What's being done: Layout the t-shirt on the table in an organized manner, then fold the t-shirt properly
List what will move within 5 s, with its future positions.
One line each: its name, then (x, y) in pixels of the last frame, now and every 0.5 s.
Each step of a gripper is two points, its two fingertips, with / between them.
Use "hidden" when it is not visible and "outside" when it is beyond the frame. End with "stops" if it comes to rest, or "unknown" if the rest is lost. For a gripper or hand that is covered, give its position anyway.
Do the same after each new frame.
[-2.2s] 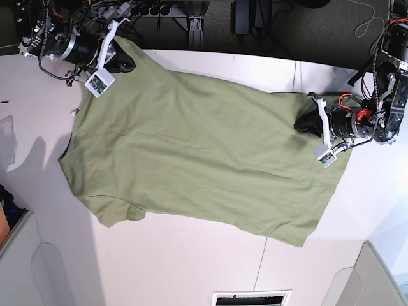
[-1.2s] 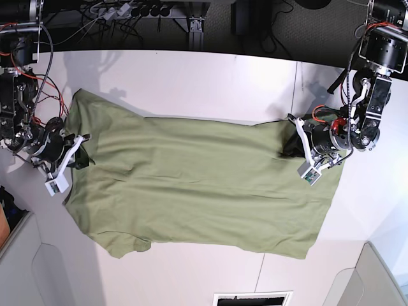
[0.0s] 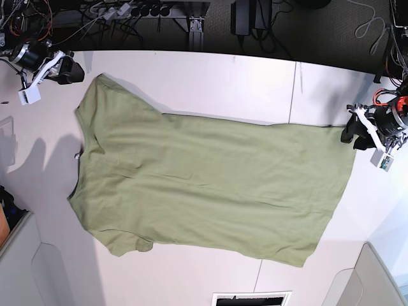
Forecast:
olive green t-shirt: (200, 178) (201, 178) (202, 178) (202, 177) (202, 175) (203, 180) (202, 186) (200, 192) (200, 192) (200, 191) (197, 174)
robot's left gripper: (351, 149)/(337, 141) (368, 134)/(351, 132) (370, 148)/(354, 148) (344, 141)/(337, 140) (335, 120)/(334, 119) (348, 134)/(347, 134) (344, 172)/(343, 171) (334, 179)/(322, 175) (341, 213)/(327, 208) (307, 179)/(305, 179) (307, 158)/(306, 158)
robot's right gripper: (79, 85)/(70, 86) (101, 90)/(93, 90) (110, 92)/(101, 91) (110, 104)/(109, 104) (103, 98)/(102, 98) (84, 118)/(82, 118) (78, 170)/(77, 170) (100, 161)/(90, 161) (82, 176)/(71, 177) (110, 172)/(109, 172) (112, 149)/(112, 149)

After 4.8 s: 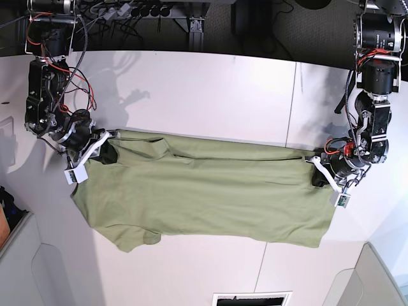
olive green t-shirt: (199, 190) (195, 151) (191, 133) (189, 129) (189, 129) (189, 129) (191, 122) (193, 115) (192, 108) (186, 101) (182, 95)
robot's left gripper: (306, 173)/(305, 172) (304, 127)/(303, 126) (287, 105)/(282, 101) (296, 163)/(279, 147) (337, 189)/(319, 185) (321, 182)/(305, 178) (310, 176)/(309, 176) (325, 167)/(324, 166) (341, 131)/(341, 131) (322, 91)/(316, 82) (335, 118)/(327, 110)
robot's right gripper: (112, 162)/(112, 162) (99, 125)/(99, 125) (76, 121)/(76, 121) (45, 175)/(33, 175) (47, 192)/(34, 185) (71, 185)/(57, 181) (77, 183)/(76, 183) (71, 167)/(71, 167) (56, 140)/(55, 140) (62, 113)/(50, 117) (42, 138)/(29, 143)

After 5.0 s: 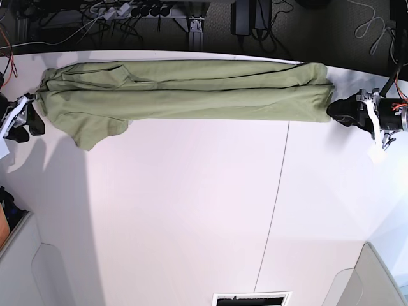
olive green t-shirt: (182, 95) (182, 95) (190, 102) (188, 105) (191, 118) (179, 127) (161, 128) (162, 128) (171, 127) (181, 126) (176, 131)
robot's left gripper: (335, 118)/(327, 110) (344, 110)/(334, 107) (333, 99)/(320, 97) (307, 94)/(304, 93) (334, 137)/(331, 136) (274, 143)/(271, 140) (218, 129)/(208, 117) (200, 153)/(186, 135) (238, 169)/(221, 154) (312, 155)/(294, 147) (307, 124)/(290, 117)
robot's right gripper: (42, 138)/(29, 143) (64, 105)/(64, 105) (82, 111)/(82, 111) (84, 118)/(84, 118) (85, 127)/(85, 127) (95, 128)/(95, 128) (96, 128)/(96, 128) (87, 149)/(74, 153) (76, 143)/(56, 143) (96, 138)/(91, 139) (66, 156)/(64, 156)

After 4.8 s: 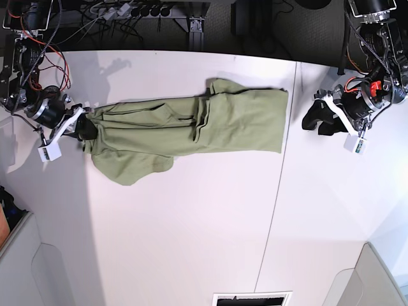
olive green t-shirt: (182, 126) (168, 138) (178, 135) (187, 133) (189, 129) (193, 126) (199, 134) (205, 142) stops
robot's left gripper: (318, 135)/(300, 129) (256, 117)/(240, 108) (241, 120)/(224, 111) (265, 128)/(248, 117) (226, 120)/(223, 116) (214, 116)/(211, 113) (219, 173)/(216, 170) (233, 171)/(231, 167) (274, 83)/(272, 79) outside outside
robot's right gripper: (90, 143)/(88, 143) (88, 172)/(85, 173) (203, 125)/(201, 127) (208, 146)/(191, 161) (156, 197)/(156, 197) (171, 169)/(171, 169) (187, 125)/(187, 125) (153, 148)/(153, 148) (120, 103)/(120, 103) (113, 15)/(113, 15) outside

